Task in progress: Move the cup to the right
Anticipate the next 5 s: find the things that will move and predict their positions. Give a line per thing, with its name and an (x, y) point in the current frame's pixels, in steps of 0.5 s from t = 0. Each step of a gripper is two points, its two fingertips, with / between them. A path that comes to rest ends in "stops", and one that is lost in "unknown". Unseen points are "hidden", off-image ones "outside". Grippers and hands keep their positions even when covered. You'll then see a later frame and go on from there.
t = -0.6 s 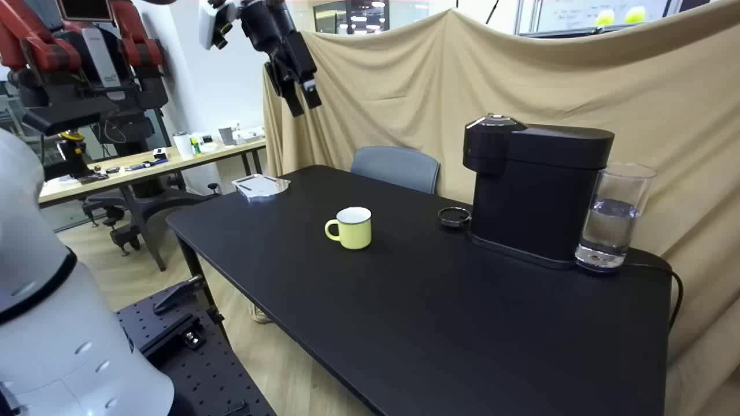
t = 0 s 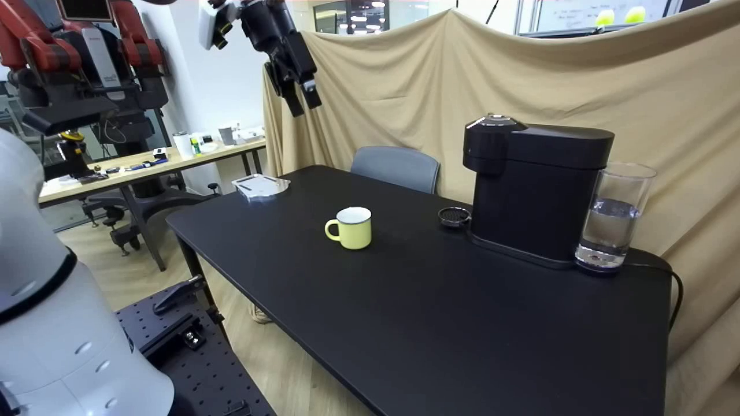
yellow mug: (351, 228) (351, 228) (351, 228) (351, 228) (351, 228) (351, 228) (351, 228) (351, 228) (348, 230) (362, 226) (396, 231)
black two-finger gripper: (297, 114)/(314, 106) (311, 136)/(331, 132) (325, 157)/(347, 158) (338, 177)/(362, 183) (345, 182)/(369, 190) (348, 199)/(370, 208) (349, 221)/(369, 230) (352, 232)/(365, 240) (357, 233)/(361, 238) (371, 229)/(375, 234) (407, 235)/(410, 241)

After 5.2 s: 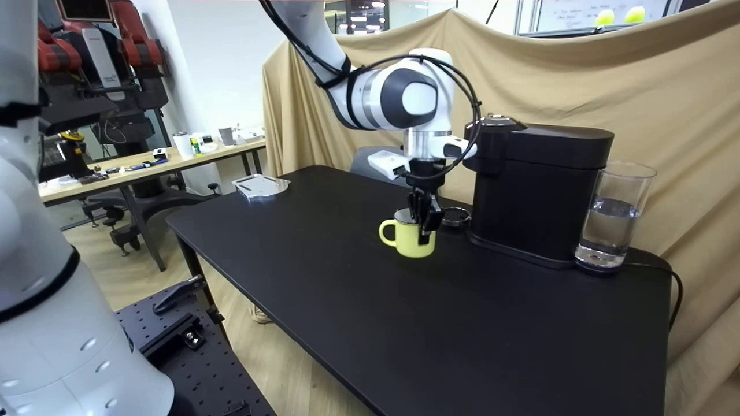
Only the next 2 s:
yellow mug: (410, 233) (419, 247) (428, 260) stops
black two-finger gripper: (422, 238)/(424, 244) (429, 252)/(431, 259) (436, 267)/(437, 274) (436, 258)/(441, 276) (434, 228)/(438, 246)

